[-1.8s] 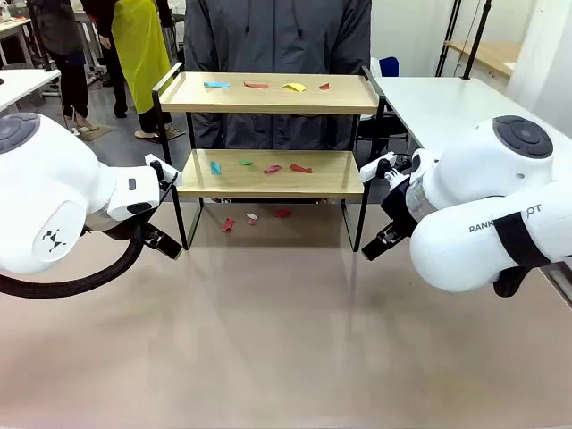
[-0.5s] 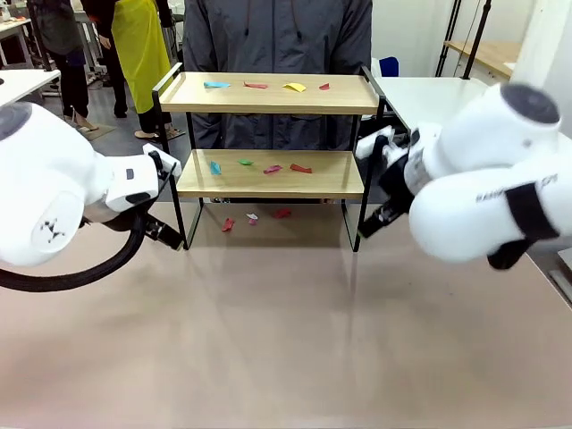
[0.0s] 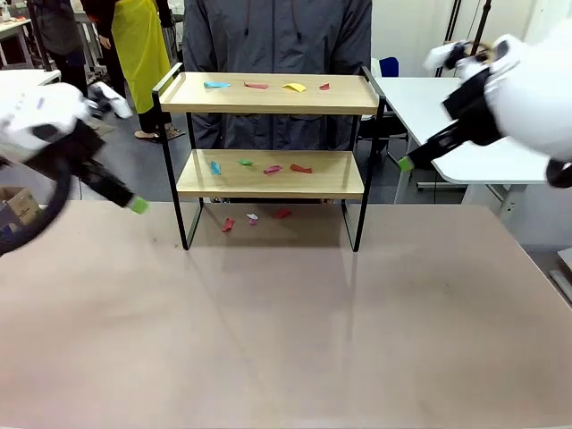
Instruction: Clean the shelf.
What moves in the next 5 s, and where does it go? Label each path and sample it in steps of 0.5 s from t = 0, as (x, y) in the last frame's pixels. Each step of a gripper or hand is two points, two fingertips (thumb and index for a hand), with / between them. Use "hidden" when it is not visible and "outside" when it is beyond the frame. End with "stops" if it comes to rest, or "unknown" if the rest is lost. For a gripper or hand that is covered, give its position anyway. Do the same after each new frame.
turquoise duster: hidden hidden hidden hidden hidden hidden hidden hidden hidden (212, 143) (185, 136)
hand on the left: outside outside outside outside outside outside outside outside outside (206, 157)/(202, 175) (176, 142)/(172, 161)
robot's left gripper: (145, 210)/(124, 189) (61, 204)/(69, 177) (60, 207)/(69, 179) (50, 188)/(57, 163) (47, 182)/(60, 156) (55, 190)/(66, 165) stops
robot's right gripper: (434, 150)/(403, 166) (483, 153)/(460, 167) (483, 157)/(462, 171) (495, 148)/(475, 161) (496, 148)/(485, 159) (492, 155)/(483, 166) (495, 150)/(488, 162) stops

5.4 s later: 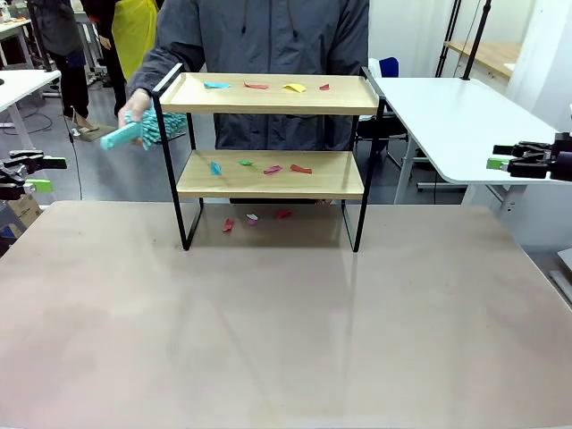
turquoise duster: (148, 128) (139, 124) (142, 125) (142, 126) (142, 126) (142, 126) (141, 126) (139, 125) stops
hand on the left: (136, 121)/(133, 141) (122, 117)/(122, 141) (127, 119)/(127, 144) (125, 120)/(127, 145) (124, 120)/(126, 146) (124, 121)/(127, 147) (124, 120)/(126, 146) (122, 119)/(125, 146) (120, 120)/(123, 146) stops
robot's left gripper: (55, 187)/(67, 164) (55, 187)/(67, 164) (55, 187)/(67, 164) (56, 184)/(66, 162) (29, 114)/(27, 93) (33, 100)/(10, 79) (71, 112)/(35, 90) (68, 106)/(31, 85) (105, 121)/(59, 108) (111, 130)/(62, 120) (122, 148)/(77, 140)

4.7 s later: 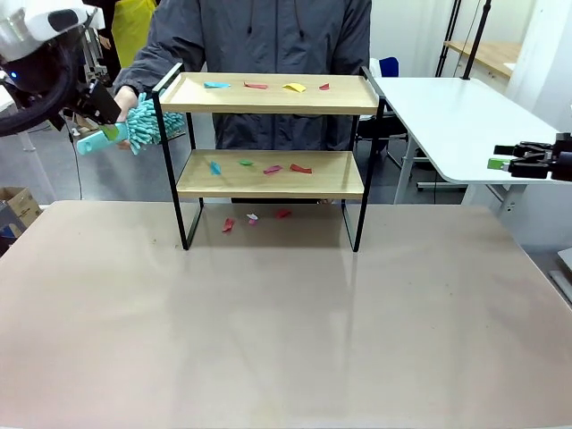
turquoise duster: (137, 127) (136, 128) (134, 128) (132, 128) (124, 126) (124, 128) (124, 129) (93, 140) (53, 155) (39, 204) (32, 221)
hand on the left: (119, 121)/(122, 147) (117, 122)/(122, 148) (116, 123)/(121, 149) (113, 124)/(118, 150) (101, 120)/(107, 147) (184, 90)/(178, 104) outside outside outside outside outside
robot's left gripper: (115, 136)/(67, 127) (123, 153)/(86, 146) (102, 147)/(92, 145) (100, 155)/(93, 153) (94, 152)/(87, 151) (96, 154)/(89, 153) (96, 154)/(89, 153) (58, 145)/(51, 143) outside outside outside

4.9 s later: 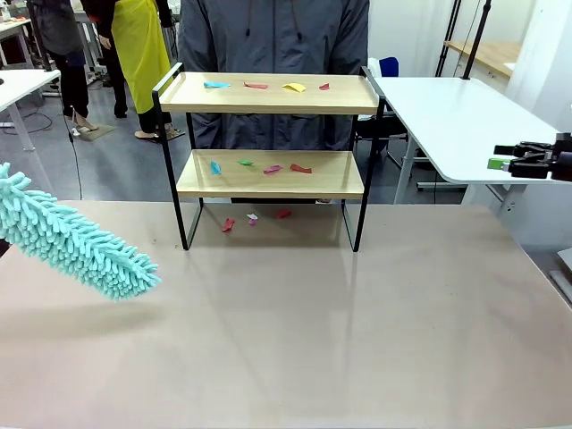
turquoise duster: (32, 222) (32, 218) (32, 216) (32, 216) (32, 216) (40, 213) (154, 200) (223, 187) (256, 181) (273, 168) (299, 158)
robot's left gripper: outside outside outside outside outside outside (3, 168)/(8, 163) (144, 186)/(142, 183) (154, 189)/(151, 186) (201, 181)/(197, 179) (252, 185)/(246, 184)

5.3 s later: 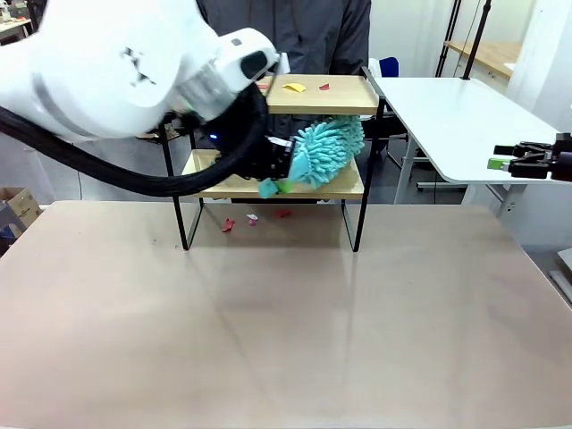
turquoise duster: (317, 155) (327, 159) (337, 163) (336, 168) (301, 169) (246, 168) (199, 166) (188, 157) (192, 157) (215, 149) (226, 174)
blue paper scrap: hidden hidden (215, 168) (215, 168) hidden hidden hidden (196, 240) stops
green paper scrap: hidden hidden (245, 163) hidden hidden hidden hidden hidden (184, 230) stops
robot's left gripper: (286, 188)/(279, 188) (321, 187)/(314, 188) (328, 209)/(321, 210) (324, 209)/(317, 210) (290, 218)/(283, 219) (238, 220)/(231, 220) (178, 224)/(171, 223) (173, 208)/(165, 205) (180, 206)/(172, 204) (185, 186)/(178, 185) (150, 208)/(147, 206)

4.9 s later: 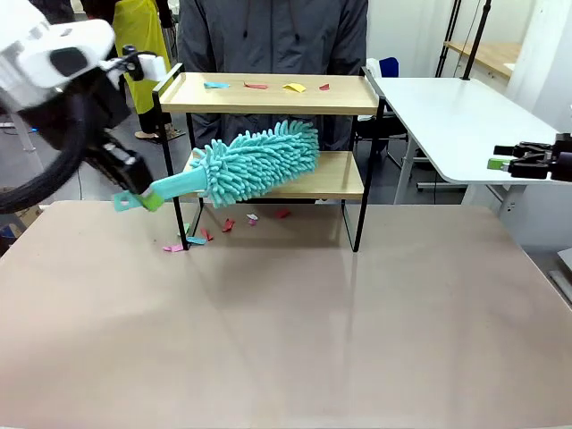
turquoise duster: (232, 168) (198, 200) (97, 265) (93, 273) (91, 274) (91, 274) (91, 274) (91, 274) (91, 274) (91, 274) (161, 220)
hand on the left: outside outside outside outside outside outside (259, 68)/(249, 77) (266, 54)/(256, 70) stops
robot's left gripper: (160, 204)/(155, 202) (84, 219)/(84, 217) outside outside outside outside outside outside outside outside (4, 215)/(8, 212)

